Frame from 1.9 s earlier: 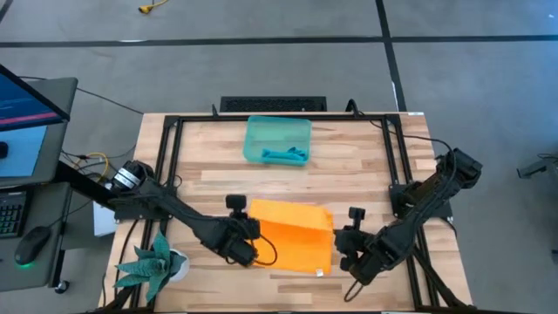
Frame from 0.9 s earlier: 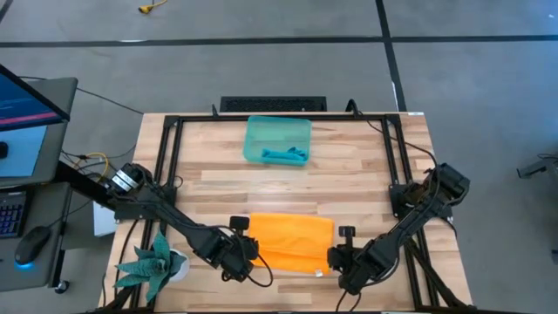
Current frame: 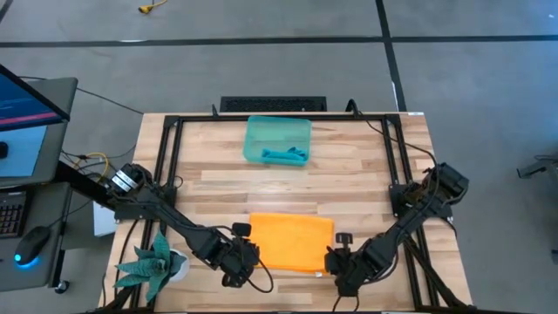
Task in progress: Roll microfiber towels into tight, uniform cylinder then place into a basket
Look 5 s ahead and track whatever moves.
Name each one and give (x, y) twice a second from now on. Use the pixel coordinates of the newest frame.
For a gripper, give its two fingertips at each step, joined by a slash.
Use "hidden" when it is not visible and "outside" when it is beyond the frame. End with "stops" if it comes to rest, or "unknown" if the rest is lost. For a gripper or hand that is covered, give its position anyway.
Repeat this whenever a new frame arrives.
orange microfiber towel: (289, 242) (289, 242) (289, 242) (289, 242) (288, 240) (291, 229) (292, 226) (292, 226) (293, 223) (294, 220) (294, 227)
robot's left gripper: (251, 252)/(250, 261) (254, 247)/(253, 257) (267, 221)/(269, 231) (270, 225)/(272, 234) (262, 228)/(265, 237) (263, 238)/(266, 246) (271, 232)/(272, 241) (264, 226)/(266, 234) (265, 226)/(267, 235) (279, 241)/(280, 250) (282, 250)/(281, 259)
robot's right gripper: (332, 269)/(332, 262) (333, 280)/(332, 270) (316, 254)/(317, 245) (313, 259)/(313, 251) (318, 249)/(318, 242) (314, 205)/(316, 199) (316, 211)/(318, 205) (311, 236)/(312, 229) (314, 229)/(316, 223) (303, 209)/(306, 203) (317, 215)/(319, 209)

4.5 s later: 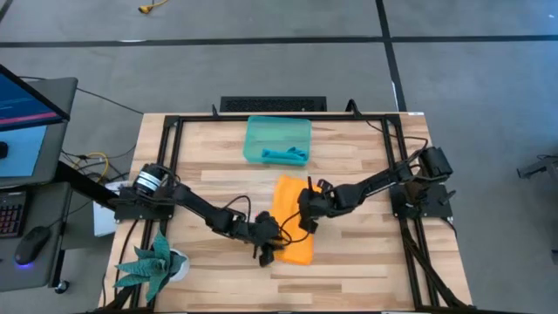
robot's left gripper: (279, 241)/(280, 250) (282, 250)/(281, 259) (269, 227)/(271, 236) (265, 222)/(267, 231) (265, 222)/(267, 231) (267, 221)/(269, 230) (282, 225)/(283, 235) (274, 238)/(274, 248) (279, 244)/(277, 254) (286, 241)/(283, 251) (282, 247)/(279, 257)
robot's right gripper: (303, 209)/(306, 203) (317, 215)/(319, 209) (303, 245)/(303, 238) (313, 248)/(312, 242) (319, 242)/(318, 235) (325, 251)/(324, 243) (332, 250)/(332, 241) (334, 253)/(333, 245) (324, 261)/(323, 253) (319, 263)/(317, 256) (322, 266)/(319, 254)

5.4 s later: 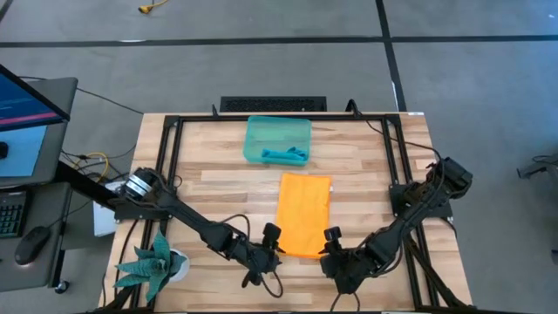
orange microfiber towel: (303, 215) (303, 215) (304, 215) (304, 214) (305, 215) (305, 218) (303, 229) (304, 225) stops
robot's left gripper: (286, 253)/(282, 262) (284, 248)/(280, 256) (282, 242)/(279, 251) (281, 241)/(280, 247) (283, 245)/(283, 245) (281, 245)/(281, 246) (281, 252)/(281, 252) (282, 220)/(282, 220) (285, 209)/(286, 209) (285, 207)/(286, 210) (285, 207)/(287, 215)
robot's right gripper: (322, 265)/(319, 253) (322, 265)/(319, 253) (322, 261)/(320, 250) (323, 259)/(322, 249) (318, 249)/(318, 245) (323, 259)/(323, 259) (318, 274)/(318, 273) (324, 240)/(324, 239) (328, 222)/(328, 221) (328, 222)/(328, 222) (324, 219)/(327, 213)

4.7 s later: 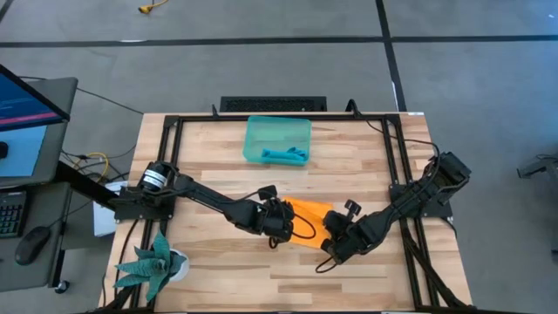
orange microfiber towel: (305, 222) (305, 222) (306, 222) (307, 222) (305, 219) (302, 227) (301, 234) (297, 227) (286, 209) (282, 202) (282, 202)
robot's left gripper: (285, 206)/(287, 212) (285, 215)/(286, 224) (294, 217)/(295, 226) (298, 221)/(298, 230) (285, 210)/(287, 218) (279, 226)/(283, 233) (298, 223)/(299, 232) (307, 225)/(308, 233) (282, 194)/(287, 201) (275, 190)/(280, 198) (262, 185)/(268, 193)
robot's right gripper: (328, 223)/(329, 221) (323, 215)/(327, 207) (338, 193)/(342, 187) (337, 189)/(340, 184) (336, 187)/(340, 181) (336, 185)/(340, 180) (335, 186)/(339, 181) (334, 185)/(338, 180) (334, 186)/(337, 181) (330, 187)/(334, 182) (313, 192)/(316, 187)

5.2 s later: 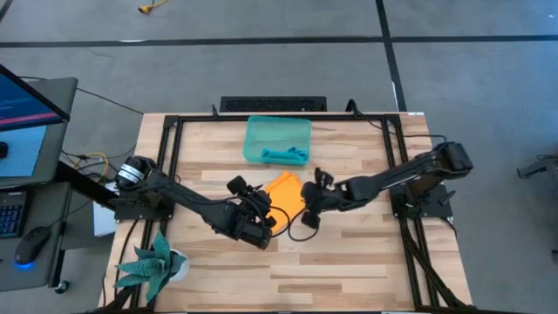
orange microfiber towel: (282, 202) (295, 201) (305, 198) (308, 196) (308, 196) (308, 196) (308, 196) (314, 206) (322, 219) stops
robot's left gripper: (262, 185)/(268, 192) (261, 186)/(266, 193) (261, 186)/(266, 193) (261, 186)/(266, 193) (261, 187)/(266, 195) (261, 188)/(266, 195) (249, 191)/(255, 199) (249, 192)/(254, 199) (255, 194)/(261, 201) (280, 196)/(284, 204) (299, 193)/(302, 201)
robot's right gripper: (302, 201)/(304, 195) (296, 207)/(298, 202) (323, 199)/(324, 193) (300, 209)/(301, 203) (296, 210)/(297, 204) (298, 220)/(299, 214) (298, 219)/(299, 214) (307, 231)/(308, 225) (329, 247)/(328, 241) (330, 218)/(330, 212) (344, 205)/(346, 199)

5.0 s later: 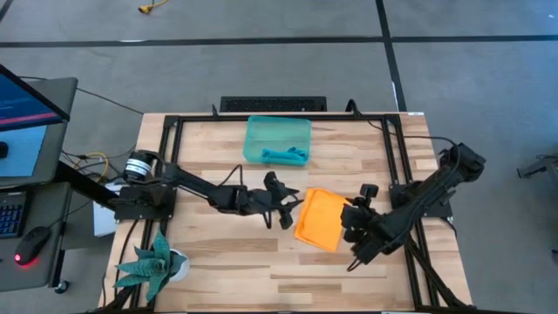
orange microfiber towel: (322, 219) (320, 216) (309, 204) (299, 205) (290, 206) stops
robot's left gripper: (299, 193)/(302, 201) (320, 211)/(322, 219) (295, 199)/(300, 206) (287, 200)/(291, 207) (267, 218)/(269, 226) (263, 235)/(264, 244) (247, 221)/(249, 230) (270, 231)/(270, 241) (276, 230)/(276, 240) (278, 226)/(278, 239) (278, 224)/(278, 237)
robot's right gripper: (344, 205)/(346, 199) (342, 199)/(344, 193) (341, 199)/(343, 194) (340, 200)/(342, 194) (329, 213)/(330, 207) (322, 234)/(322, 228) (322, 236)/(322, 229) (321, 236)/(321, 229) (318, 240)/(317, 234) (314, 238)/(314, 228) (311, 238)/(311, 224)

